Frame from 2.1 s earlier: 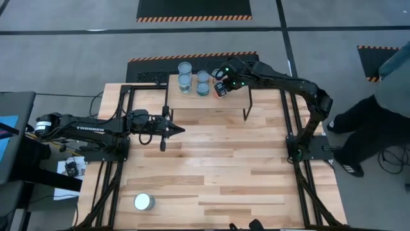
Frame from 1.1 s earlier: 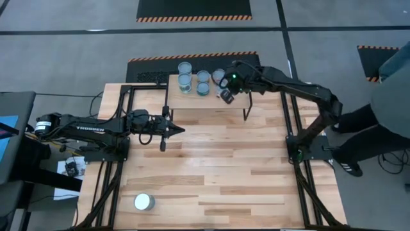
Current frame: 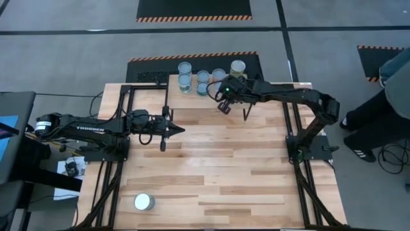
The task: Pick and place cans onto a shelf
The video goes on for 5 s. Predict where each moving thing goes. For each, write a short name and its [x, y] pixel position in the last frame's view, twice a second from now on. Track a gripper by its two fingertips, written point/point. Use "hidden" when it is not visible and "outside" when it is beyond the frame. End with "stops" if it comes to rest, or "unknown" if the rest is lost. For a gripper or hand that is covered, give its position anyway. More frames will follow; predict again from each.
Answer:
large can with yellow-green label: [145, 202] [145, 202] [145, 202] [145, 202] [145, 202] [145, 202] [149, 198] [169, 178] [188, 158] [191, 154] [194, 150]
robot's left gripper: [185, 130]/[185, 130] [185, 131]/[185, 131] [180, 151]/[180, 151] [151, 176]/[150, 179] [146, 186]/[143, 192] [146, 189]/[143, 195] [148, 192]/[148, 193] [168, 177]/[168, 177] [187, 151]/[187, 151] [195, 140]/[195, 140] [196, 136]/[196, 137]
robot's right gripper: [225, 95]/[225, 94] [227, 109]/[227, 109] [229, 138]/[229, 138] [231, 143]/[231, 142] stops

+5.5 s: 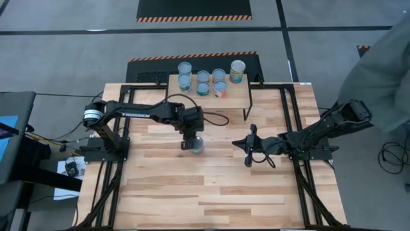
large can with yellow-green label: [197, 146] [197, 146] [197, 146] [197, 143] [197, 141] [199, 140] [199, 138] [200, 135] [214, 118] [228, 97] [235, 87]
robot's left gripper: [196, 134]/[196, 137] [194, 135]/[194, 138] [182, 142]/[182, 142] [175, 141]/[175, 141] stops
robot's right gripper: [232, 143]/[232, 143] [233, 144]/[233, 143] [225, 144]/[225, 143] [205, 155]/[206, 147] [198, 150]/[198, 142] [198, 147]/[198, 143] [198, 142]/[198, 142] [193, 141]/[193, 140] [216, 116]/[216, 116] [233, 91]/[233, 91] [232, 86]/[232, 86]

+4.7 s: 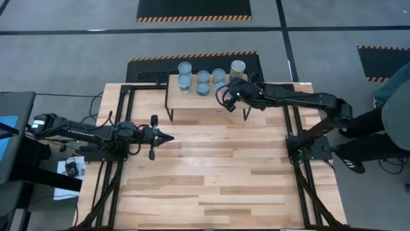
robot's left gripper: [174, 138]/[174, 138] [174, 138]/[174, 138] [174, 138]/[174, 138] [174, 139]/[174, 139] [174, 139]/[174, 139] [174, 138]/[174, 138] [172, 137]/[172, 137] [168, 132]/[168, 132] [160, 129]/[160, 129] stops
robot's right gripper: [232, 88]/[232, 88] [232, 85]/[232, 85] [232, 82]/[234, 79] [244, 87]/[244, 87] [246, 89]/[246, 89] [242, 92]/[242, 92] [235, 124]/[235, 123] [246, 129]/[246, 129] [258, 129]/[258, 129] [257, 126]/[257, 126] [257, 122]/[257, 122]

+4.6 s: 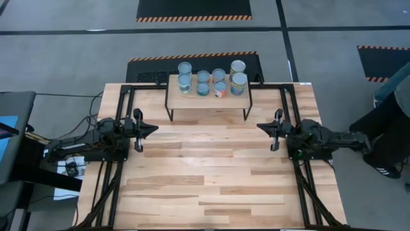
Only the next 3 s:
robot's right gripper: [257, 125]/[257, 125] [257, 122]/[257, 121] [258, 117]/[259, 116] stops

